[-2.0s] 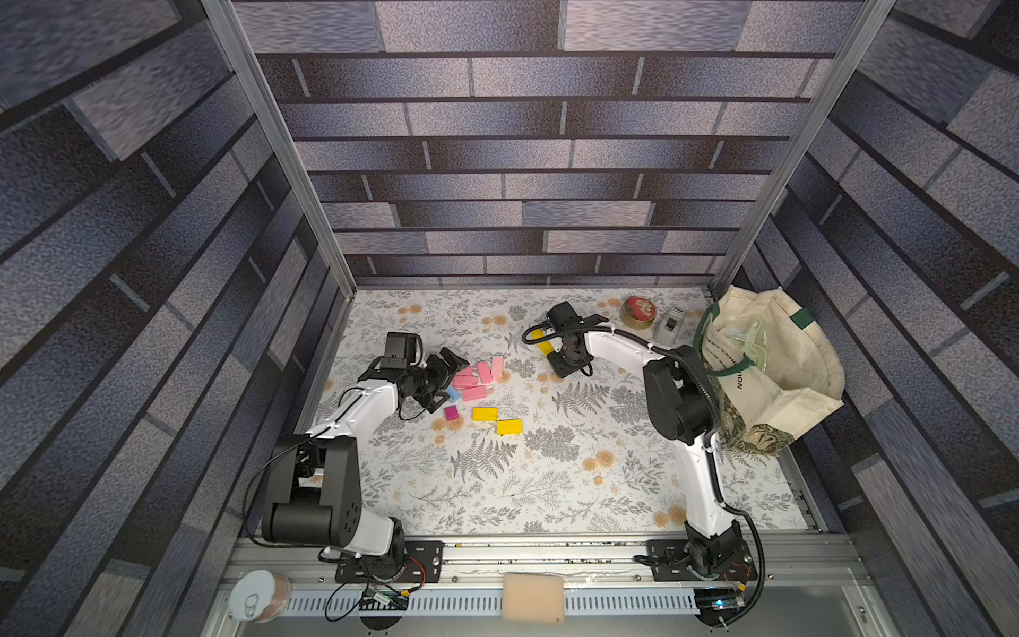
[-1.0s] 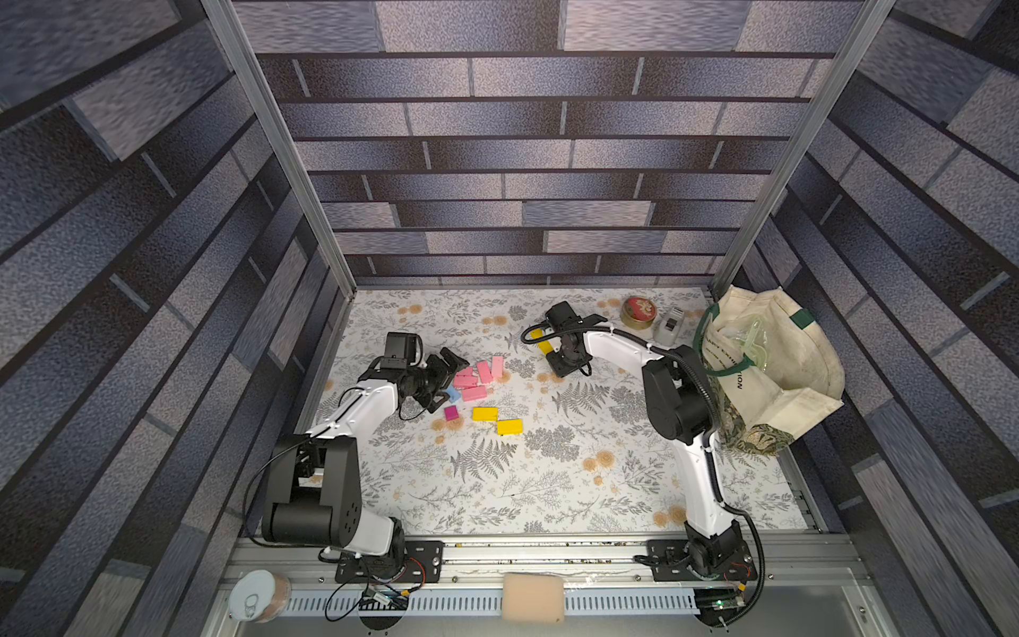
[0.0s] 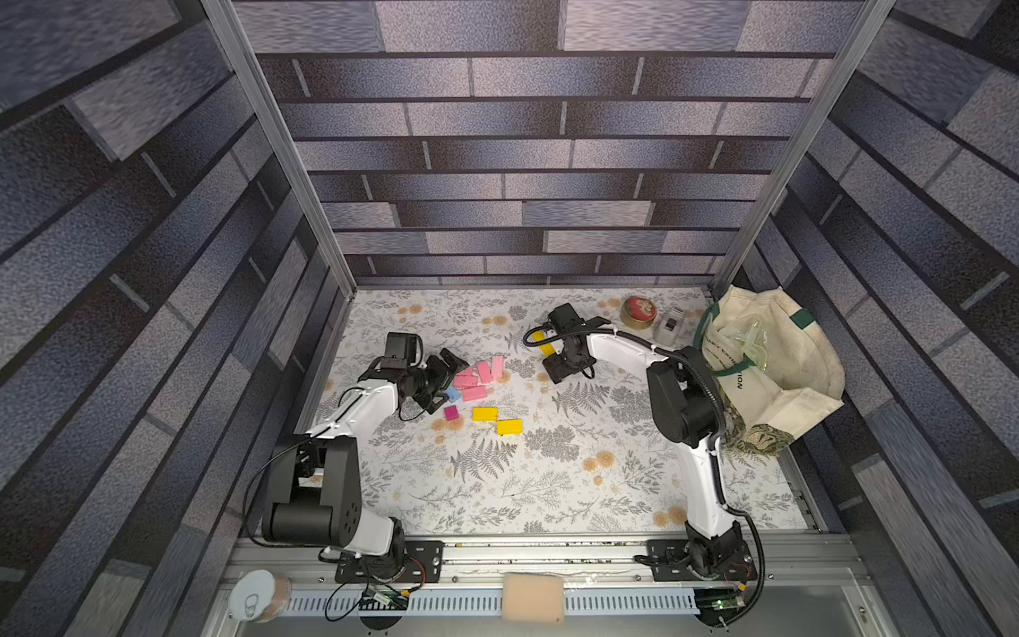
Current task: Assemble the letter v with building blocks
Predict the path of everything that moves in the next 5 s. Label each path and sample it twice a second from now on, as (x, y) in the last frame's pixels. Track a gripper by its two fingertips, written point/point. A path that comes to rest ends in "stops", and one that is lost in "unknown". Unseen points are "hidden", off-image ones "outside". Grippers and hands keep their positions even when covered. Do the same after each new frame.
yellow rectangular block: (509, 427) (509, 427) (509, 427) (509, 427) hidden (537, 384) (562, 365) (583, 350) stops
robot's left gripper: (449, 396)/(468, 365) (446, 406)/(474, 379) (435, 433)/(454, 398) (431, 437)/(443, 400) (426, 442)/(437, 404) (450, 398)/(476, 371) (462, 384)/(490, 361) (462, 385)/(490, 363) (463, 387)/(491, 365) stops
robot's right gripper: (550, 377)/(573, 365) (549, 359)/(580, 343) (521, 425)/(544, 401) (507, 433)/(523, 408) (504, 428)/(510, 419) (543, 353)/(554, 352) (569, 352)/(579, 354) (580, 342)/(590, 346) (582, 346)/(590, 351) (580, 345)/(588, 352) (576, 332)/(596, 342)

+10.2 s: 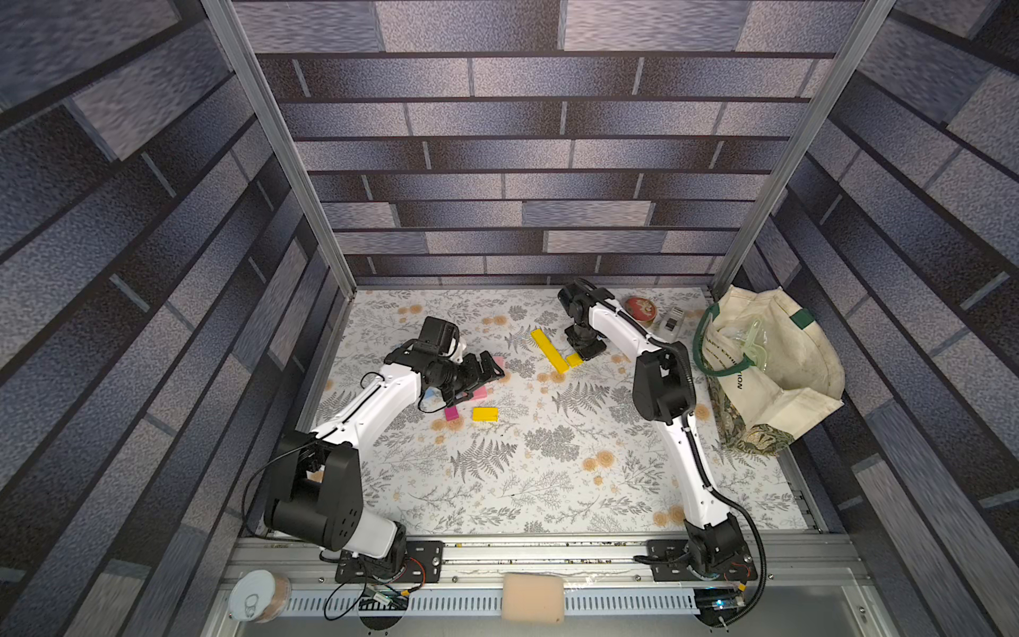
robot's left gripper: (474, 394)/(504, 375) (475, 395)/(505, 376) (475, 395)/(505, 376) (475, 395)/(505, 376) (475, 396)/(505, 377) (476, 395)/(506, 377) (476, 395)/(506, 377) (475, 395)/(506, 376) (466, 393)/(499, 376) (455, 409)/(492, 398) (471, 417)/(504, 401)
robot's right gripper: (580, 351)/(586, 359) (578, 351)/(585, 360) (578, 351)/(584, 360) (576, 352)/(583, 361) (575, 350)/(583, 361) (575, 350)/(583, 360) (575, 350)/(583, 360) (574, 349)/(585, 361) (569, 337)/(596, 355) (573, 333)/(609, 341) (593, 341)/(630, 349)

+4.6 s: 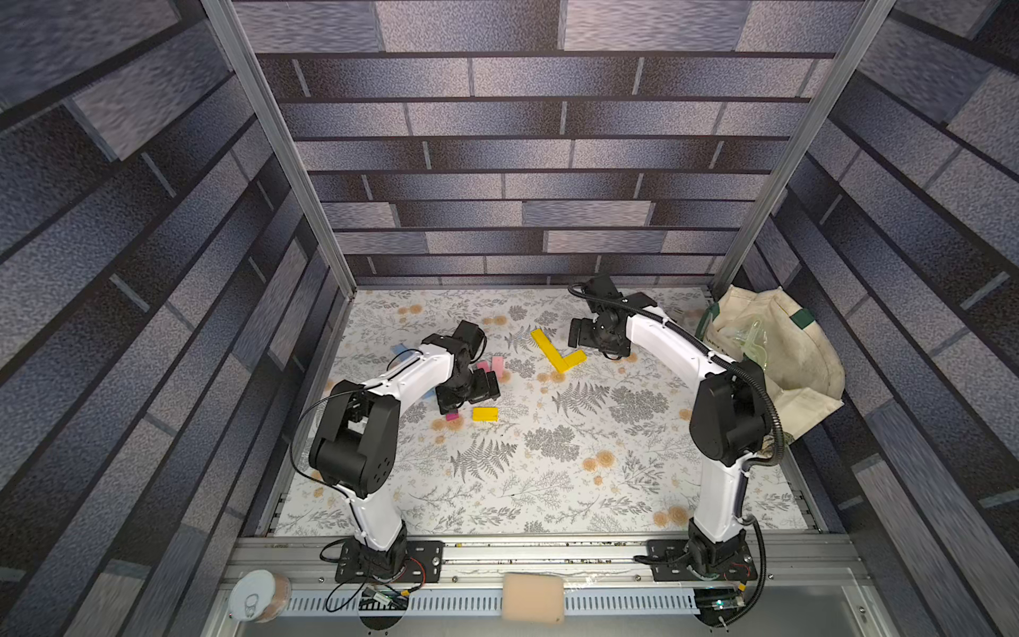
yellow rectangular block: (486, 414) (486, 414) (523, 404) (530, 404) (531, 404) (532, 404) (535, 404) (549, 398) (571, 383) (582, 368) (593, 353)
robot's left gripper: (458, 411)/(494, 398) (474, 417)/(507, 400) (517, 396)/(549, 381) (455, 370)/(482, 344) (449, 417)/(468, 386) (446, 415)/(463, 384) (446, 416)/(464, 385) (455, 411)/(474, 382) (487, 354)/(515, 335) (507, 338)/(539, 326) (510, 348)/(541, 335)
robot's right gripper: (575, 341)/(612, 348) (594, 342)/(631, 349) (612, 353)/(649, 361) (572, 367)/(605, 365) (523, 395)/(544, 382) (520, 407)/(537, 393) (522, 405)/(534, 396) (533, 401)/(541, 397) (598, 338)/(609, 340) (607, 324)/(615, 328) (601, 336)/(608, 342)

